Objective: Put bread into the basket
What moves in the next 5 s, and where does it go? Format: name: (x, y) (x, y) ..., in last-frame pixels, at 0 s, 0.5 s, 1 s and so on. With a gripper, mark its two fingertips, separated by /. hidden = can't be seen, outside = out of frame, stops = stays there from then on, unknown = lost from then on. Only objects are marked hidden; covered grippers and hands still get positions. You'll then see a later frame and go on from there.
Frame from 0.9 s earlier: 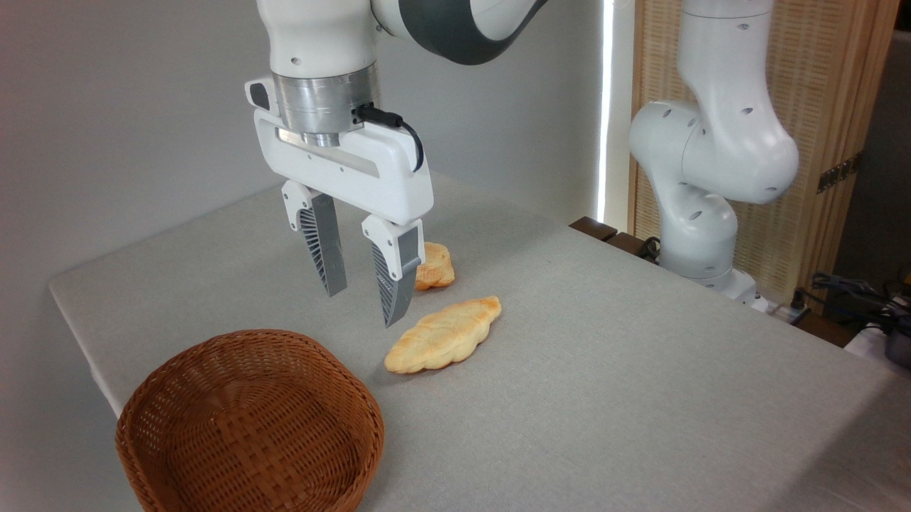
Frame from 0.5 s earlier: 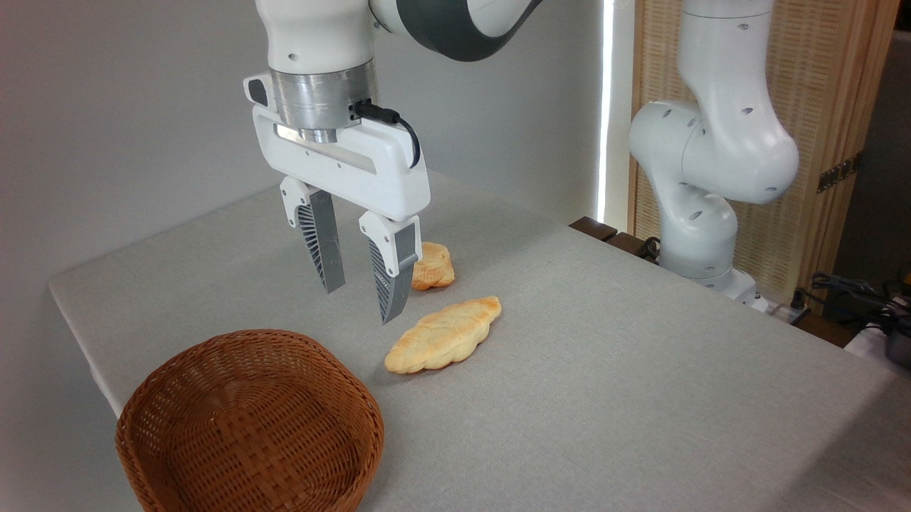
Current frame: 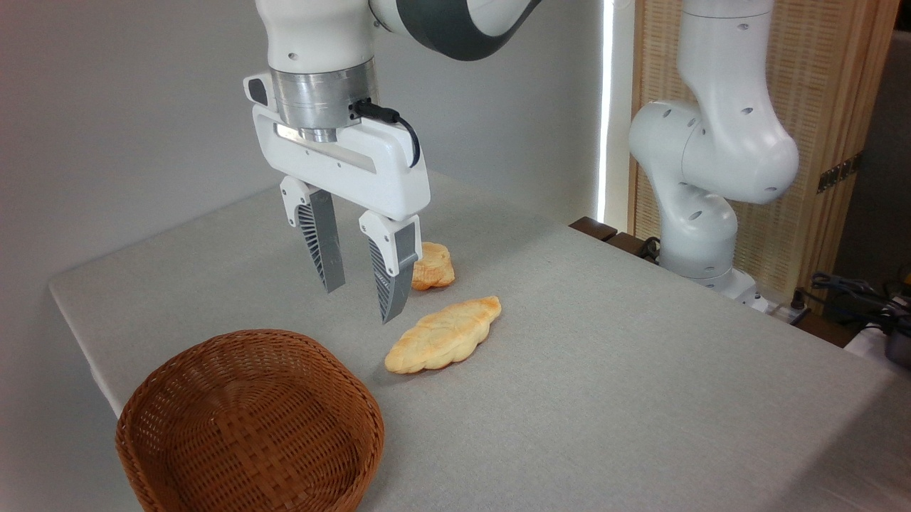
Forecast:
robot gripper: (336, 287)/(391, 319) (336, 287)/(391, 319) (335, 282)/(387, 312) (335, 273)/(380, 303) (349, 260)/(389, 289) (386, 243)/(417, 269) (408, 240)/(431, 263) (413, 244)/(433, 268) (416, 249)/(434, 273) (418, 253)/(433, 275) (418, 256)/(430, 274)

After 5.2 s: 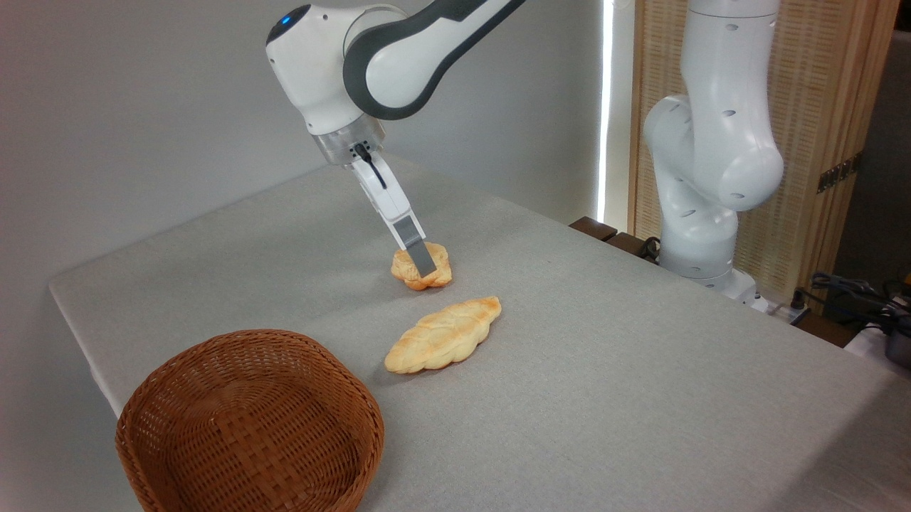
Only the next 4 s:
round muffin-shaped bread: (421, 266) (380, 275) (338, 284) (297, 294) (261, 343) (227, 431) (208, 468) stops
robot gripper: (417, 257)/(428, 273) (374, 263)/(390, 280) (332, 268)/(351, 287) (290, 274)/(313, 296) (260, 282)/(290, 312) (251, 286)/(290, 324) (271, 284)/(312, 321) (307, 276)/(350, 308) (336, 269)/(382, 297)

